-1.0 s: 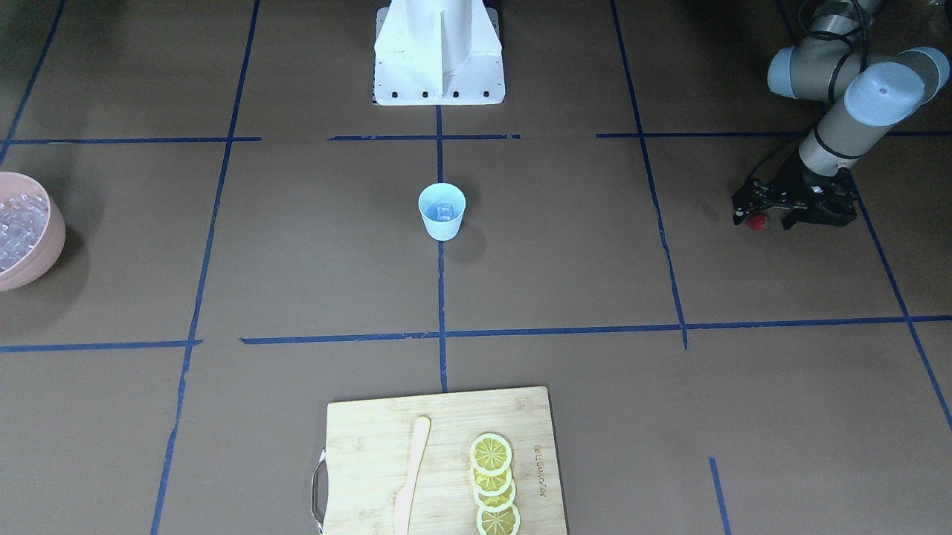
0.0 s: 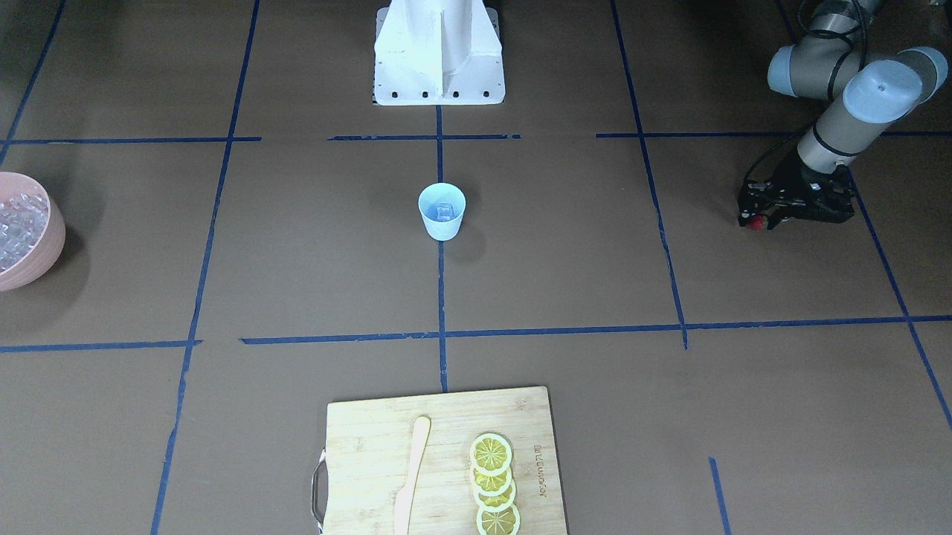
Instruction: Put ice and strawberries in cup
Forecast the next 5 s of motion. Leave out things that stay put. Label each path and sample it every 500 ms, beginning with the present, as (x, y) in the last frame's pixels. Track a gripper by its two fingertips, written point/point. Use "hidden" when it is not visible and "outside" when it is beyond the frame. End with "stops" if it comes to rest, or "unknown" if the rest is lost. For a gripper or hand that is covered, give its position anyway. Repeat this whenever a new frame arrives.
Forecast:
red strawberry: (757, 221) (746, 196) (734, 171) (722, 146) (651, 143) (574, 141) (502, 158) (449, 176) (446, 195) (444, 214) (443, 218)
robot's left gripper: (763, 227)/(743, 224) (756, 222)/(739, 220) (741, 194)/(723, 192) (728, 154)/(708, 152) (689, 141)/(668, 138) (593, 144)/(571, 143) (505, 163)/(484, 164) (456, 175)/(436, 177) (452, 184)/(432, 186) (464, 181)/(421, 185) (477, 179)/(423, 182)

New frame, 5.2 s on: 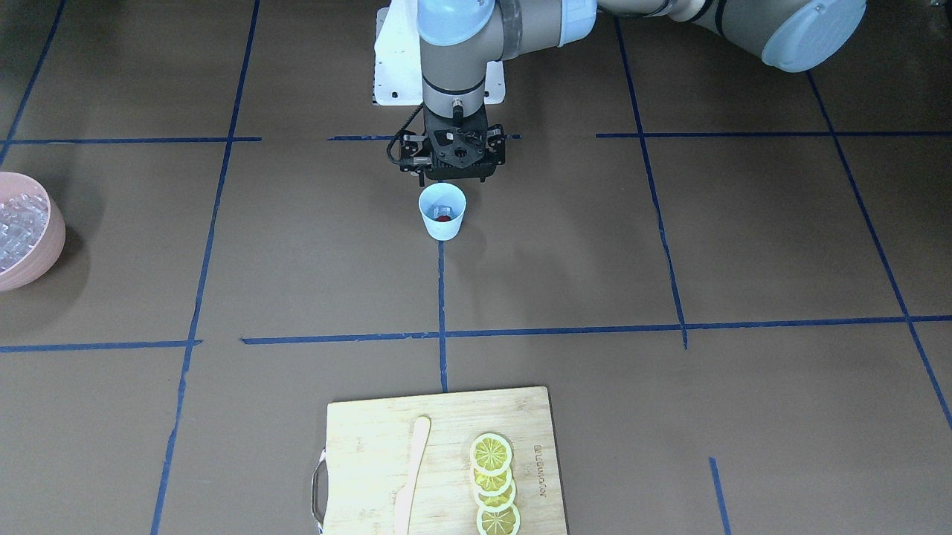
robot's left gripper: (499, 180)/(445, 181) (628, 183)/(571, 175) (815, 201)/(752, 184) outside/(915, 185) outside outside outside outside outside stops

